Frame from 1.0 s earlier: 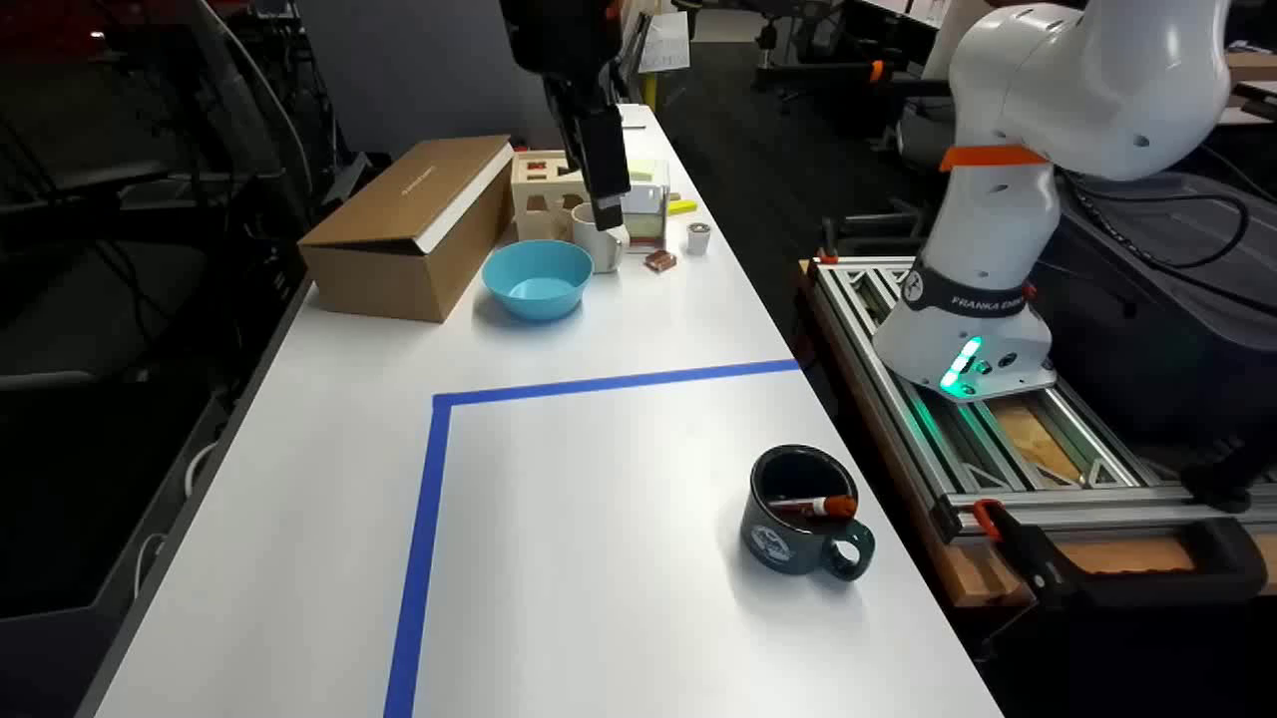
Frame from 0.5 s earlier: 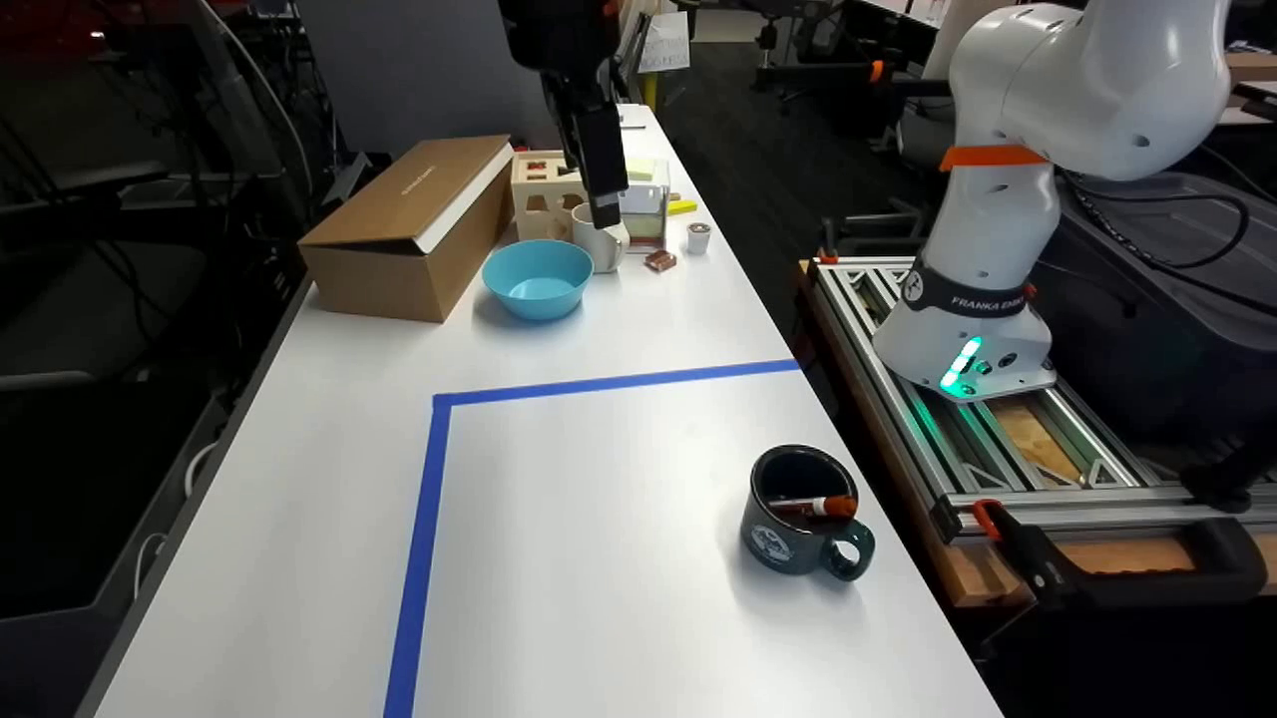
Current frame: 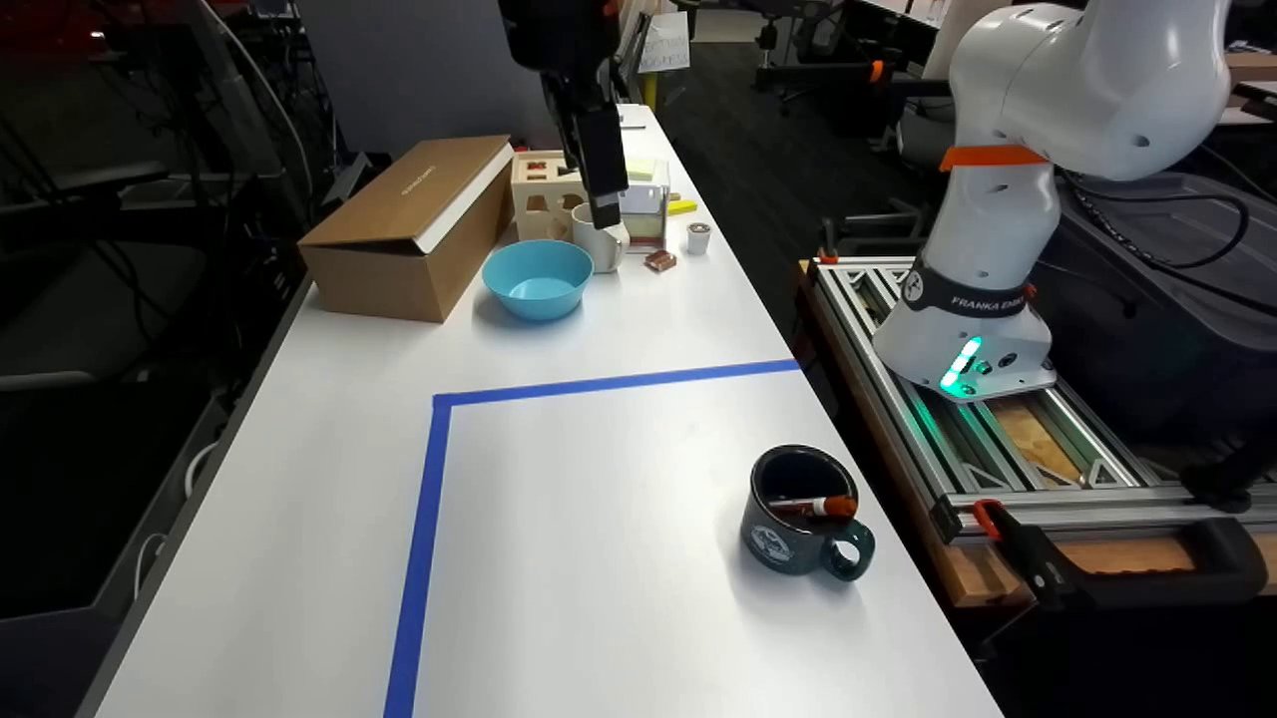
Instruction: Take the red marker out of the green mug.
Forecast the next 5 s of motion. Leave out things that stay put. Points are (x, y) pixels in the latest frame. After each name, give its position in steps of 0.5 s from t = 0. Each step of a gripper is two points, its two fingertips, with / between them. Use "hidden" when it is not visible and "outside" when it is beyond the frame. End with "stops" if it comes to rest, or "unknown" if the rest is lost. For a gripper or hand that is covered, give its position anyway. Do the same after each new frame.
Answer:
gripper: (577, 165)/(605, 220) (605, 239)/(614, 293) (650, 363)/(631, 420) (701, 387)/(684, 447) (735, 377)/(724, 438) (771, 382)/(763, 444) (814, 418)/(809, 485) (838, 430)/(834, 498) (849, 428)/(846, 493) (834, 445)/(831, 507) (836, 465)/(834, 521)

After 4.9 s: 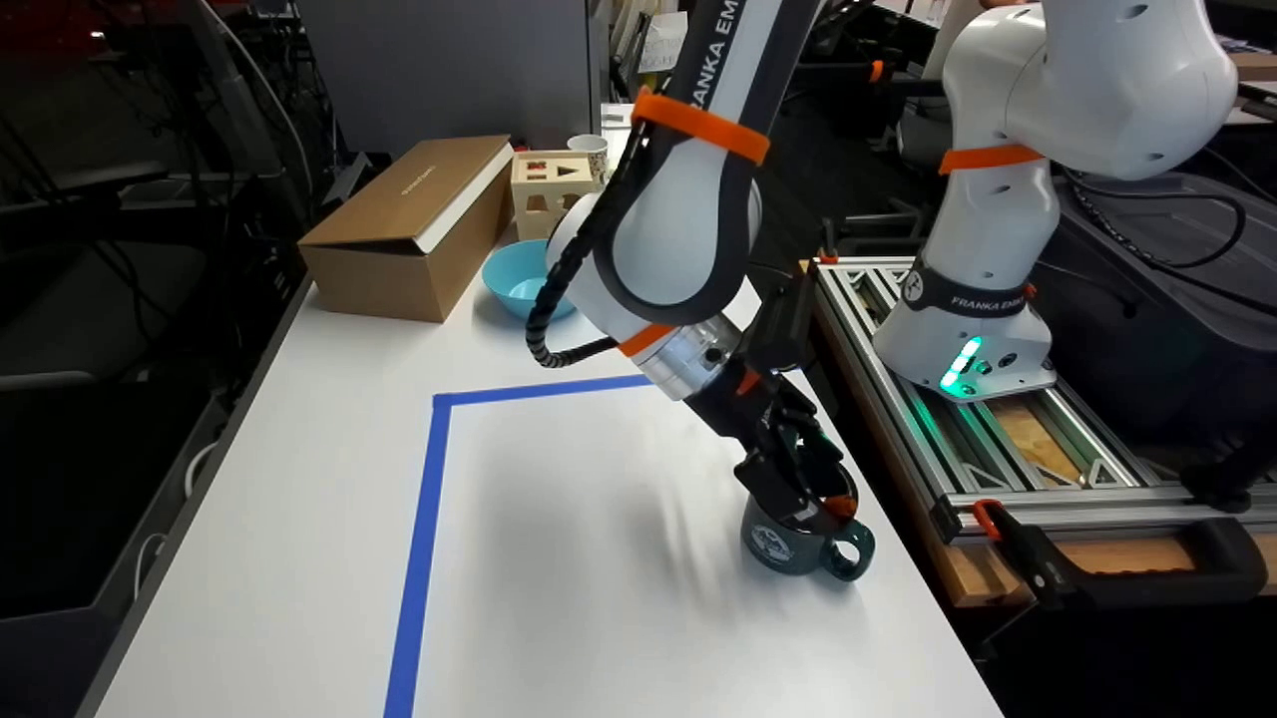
red marker: (808, 507) (808, 507) (809, 505) (810, 503) (779, 473) (739, 435) (693, 410) (664, 408) (650, 416) stops
gripper: (834, 460)/(832, 520) (843, 491)/(843, 523) (844, 506)/(844, 520) (850, 493)/(850, 506) (876, 451)/(878, 463) (820, 420)/(819, 430) (734, 407)/(729, 415) (707, 408)/(701, 417) (690, 420)/(683, 430) (699, 418)/(679, 449) (713, 369)/(690, 417)

